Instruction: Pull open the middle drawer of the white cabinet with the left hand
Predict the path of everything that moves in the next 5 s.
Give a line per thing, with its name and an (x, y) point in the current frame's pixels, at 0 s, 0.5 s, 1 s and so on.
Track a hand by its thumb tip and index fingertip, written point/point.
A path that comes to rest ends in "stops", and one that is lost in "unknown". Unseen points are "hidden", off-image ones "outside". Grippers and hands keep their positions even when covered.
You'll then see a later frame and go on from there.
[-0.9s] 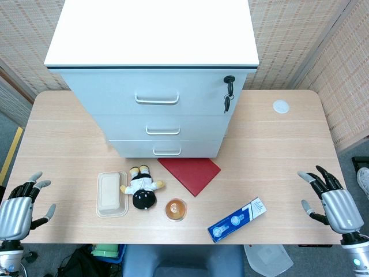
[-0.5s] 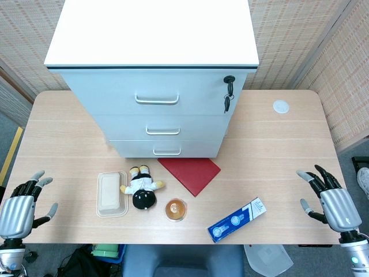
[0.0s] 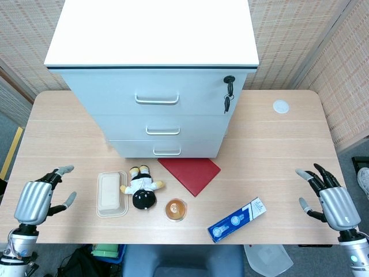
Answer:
white middle drawer: (163, 128) (163, 128) (163, 128) (163, 128) (163, 128) (162, 131) (162, 136) (161, 142) (161, 147) (160, 151) (160, 151)
left robot hand: (75, 193)/(73, 167) (114, 176)/(121, 155) (137, 163)/(146, 141) (149, 152)/(157, 131) (150, 147)/(159, 130) (150, 152)/(159, 137) (150, 161)/(159, 147) (149, 171)/(159, 157) (149, 180)/(160, 168) (148, 189)/(159, 176) (142, 190)/(152, 178)

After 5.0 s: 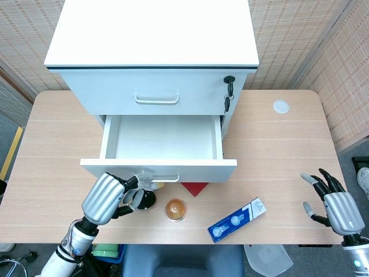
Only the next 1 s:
left robot hand: (142, 190)/(152, 178) (107, 194)/(113, 189) (70, 198)/(72, 192)

